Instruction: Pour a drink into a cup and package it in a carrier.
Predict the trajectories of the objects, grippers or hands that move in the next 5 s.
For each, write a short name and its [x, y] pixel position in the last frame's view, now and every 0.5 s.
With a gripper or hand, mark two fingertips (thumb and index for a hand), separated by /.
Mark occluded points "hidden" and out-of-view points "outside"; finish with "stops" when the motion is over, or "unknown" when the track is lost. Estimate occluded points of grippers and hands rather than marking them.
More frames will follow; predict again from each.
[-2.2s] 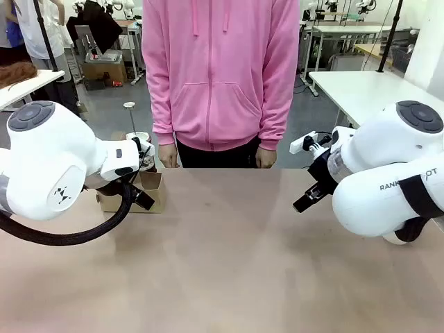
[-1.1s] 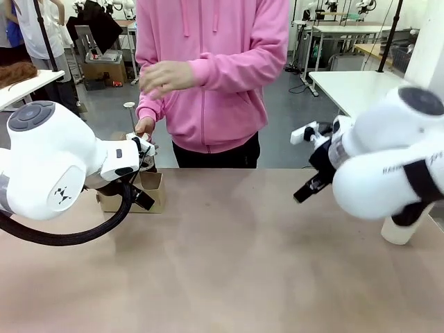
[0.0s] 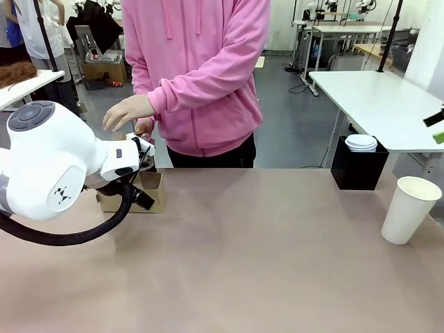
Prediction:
glass French press: [142, 154] [142, 154] [142, 154] [142, 154] [142, 154] [142, 154] [145, 154] [157, 147] [169, 113] [183, 85] [189, 78]
hand on the left: [144, 136]/[137, 139] [145, 136]/[138, 140] [145, 137]/[138, 141] [145, 137]/[138, 141] [145, 137]/[138, 142] [145, 137]/[138, 142] [147, 136]/[140, 141] [155, 125]/[148, 133] [166, 91]/[159, 98] [175, 63]/[170, 70] [176, 52]/[174, 63]
hand on the right: [114, 130]/[103, 126] [121, 134]/[109, 129] [126, 136]/[113, 130] [127, 135]/[115, 128] [129, 135]/[118, 126] [131, 135]/[120, 125] [140, 137]/[126, 131] [149, 127]/[135, 124] [164, 89]/[150, 88] [182, 56]/[166, 54] [192, 46]/[174, 43]
robot's right gripper: [426, 124]/[435, 137] [420, 139]/[429, 152] [433, 136]/[441, 150] outside outside [438, 188]/outside [422, 190]/[425, 208] [411, 194]/[415, 213] [412, 202]/[421, 222] [399, 201]/[409, 221] [389, 197]/[397, 216]

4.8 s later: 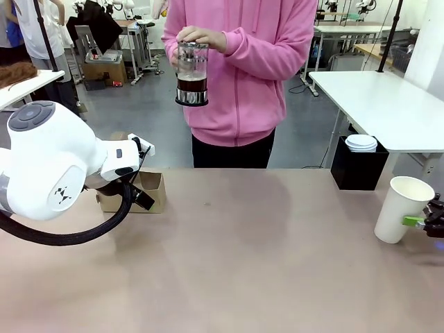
glass French press: [192, 73] [184, 85] [171, 93] [165, 92] [161, 88] [181, 82] [209, 85] [232, 96] [241, 106] [244, 113] [245, 114]
white paper cup: [402, 210] [398, 208] [398, 208] [398, 198] [345, 151] [289, 142] [278, 146] [273, 148] stops
hand on the left: [180, 51]/[176, 61] [169, 54]/[170, 67] [156, 61]/[157, 74] [148, 64]/[151, 74] [145, 62]/[147, 71] [167, 55]/[169, 65] [196, 59]/[195, 71] [220, 71]/[219, 83] [234, 80]/[232, 92] [246, 85]/[240, 96] [254, 83]/[247, 95]
hand on the right: [194, 42]/[177, 38] [189, 53]/[169, 51] [175, 62]/[155, 60] [166, 60]/[146, 60] [162, 58]/[144, 53] [187, 49]/[175, 40] [217, 52]/[205, 44] [233, 57]/[233, 57] [241, 67]/[253, 74] [250, 78]/[266, 91] [255, 82]/[273, 97]
robot's right gripper: [393, 198]/[402, 218] [383, 196]/[391, 215] [381, 199]/[388, 214] [381, 187]/[386, 202] [337, 144]/[334, 153] [284, 135]/[276, 142] [269, 142]/[261, 149] stops

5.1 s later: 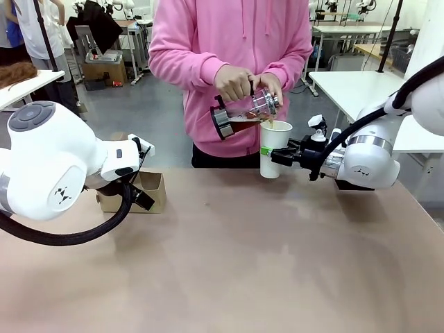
glass French press: [245, 113] [247, 112] [248, 111] [246, 114] [231, 119] [174, 135] [131, 151] [120, 156] stops
hand on the left: [255, 82]/[248, 94] [258, 80]/[252, 93] [262, 79]/[256, 92] [255, 83]/[248, 96] [219, 95]/[217, 106] [172, 112]/[168, 121] [139, 128]/[135, 135] [129, 133]/[129, 141] [149, 145]/[147, 153] [195, 166]/[190, 172] [221, 160]/[221, 167]
hand on the right: [255, 82]/[273, 96] [258, 82]/[277, 99] [260, 82]/[279, 100] [254, 80]/[273, 95] [223, 80]/[230, 88] [172, 103]/[166, 106] [136, 124]/[122, 123] [151, 126]/[140, 129] [226, 127]/[226, 134] [310, 132]/[319, 136] [347, 123]/[358, 129]

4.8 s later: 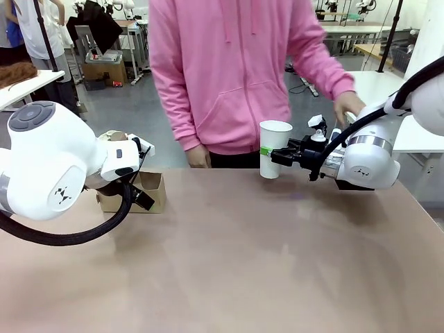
hand on the left: [210, 166]/[206, 172] [239, 152]/[244, 158] [260, 146]/[260, 159] [270, 145]/[268, 160] [268, 147]/[267, 167] [263, 149]/[264, 177] [262, 149]/[264, 179] [259, 150]/[259, 181] [216, 160]/[211, 172] [162, 147]/[156, 152] [133, 135]/[127, 140]
hand on the right: [342, 125]/[355, 127] [354, 120]/[362, 132] [296, 116]/[296, 128] [265, 122]/[265, 130] [262, 125]/[263, 133] [267, 122]/[263, 134] [265, 123]/[266, 133] [263, 117]/[280, 127] [282, 130]/[293, 136] outside [280, 148]/[283, 159]

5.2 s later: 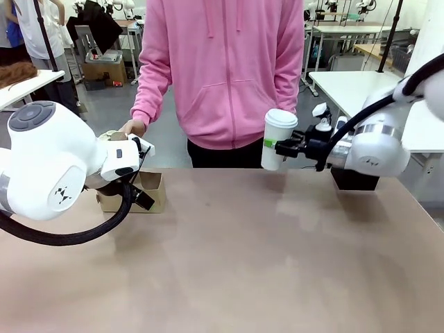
glass French press: [119, 157] [136, 146] [219, 121] [295, 104] [316, 92] hidden hidden hidden hidden [381, 62] [390, 67]
white paper cup: [276, 141] [314, 96] [336, 82] stops
white plastic lid: [282, 117] [320, 64] [347, 43] [345, 47] stops
hand on the left: [126, 133]/[121, 137] [141, 123]/[137, 131] [208, 97]/[208, 109] [281, 88]/[283, 98] [314, 72]/[317, 81] [325, 62]/[329, 71] outside outside outside [371, 55]/[372, 62] [381, 56]/[380, 64]
hand on the right: [280, 148]/[283, 159] [281, 152]/[278, 159] [282, 146]/[279, 153] [270, 135]/[268, 140] outside outside outside outside outside outside outside
robot's left gripper: [151, 209]/[128, 194] [152, 209]/[129, 193] [152, 209]/[129, 193] [152, 209]/[129, 193] [152, 209]/[129, 193] [147, 203]/[123, 188] [129, 162]/[97, 152] [119, 127]/[82, 123] [136, 131]/[102, 131] [128, 142]/[118, 142] [126, 143]/[120, 143]
robot's right gripper: [273, 132]/[265, 139] [305, 89]/[298, 96] [326, 75]/[319, 83] stops

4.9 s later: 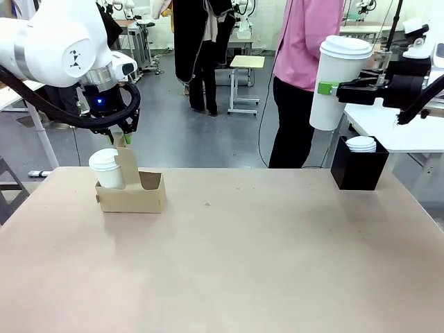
white paper cup: [336, 85] [336, 85] [336, 85] [336, 85] [336, 85] [336, 85] [336, 85] [336, 85] [336, 85] [324, 93] [291, 121]
white plastic lid: [345, 46] [345, 46] [345, 46] [345, 46] [345, 46] [345, 46] [345, 46] [345, 46] [345, 46] [333, 56] [295, 86]
cardboard cup carrier: [130, 185] [131, 184] [132, 183] [130, 171] [166, 183] [207, 216] [215, 233] stops
white lidded cup: [111, 176] [112, 176] [112, 175] [108, 162] [142, 173] [185, 207] [193, 224] [194, 229] stops
hand on the left: [381, 56]/[380, 64] outside outside outside outside [289, 92]/[284, 96] [260, 94]/[256, 99] outside outside outside [211, 110]/[208, 116]
hand on the right: outside outside outside outside outside [308, 92]/[306, 97] [298, 96]/[297, 101] [269, 100]/[268, 105] [264, 106]/[262, 111] [265, 114]/[263, 119] outside
robot's left gripper: [125, 143]/[121, 143] [127, 147]/[126, 147] [129, 146]/[128, 146] [127, 129]/[127, 129] [160, 132]/[159, 132] [204, 167]/[203, 167] [215, 189]/[214, 189] [217, 196]/[216, 196] [231, 194]/[205, 193] [237, 185]/[200, 183] [199, 162]/[159, 152]
robot's right gripper: [326, 77]/[319, 86] [326, 77]/[319, 86] [326, 77]/[319, 86] [326, 77]/[319, 86] [326, 77]/[319, 85] [326, 77]/[319, 85] [326, 77]/[319, 85] [326, 77]/[319, 85] [326, 77]/[319, 85] [316, 85]/[311, 94] [276, 114]/[283, 125]

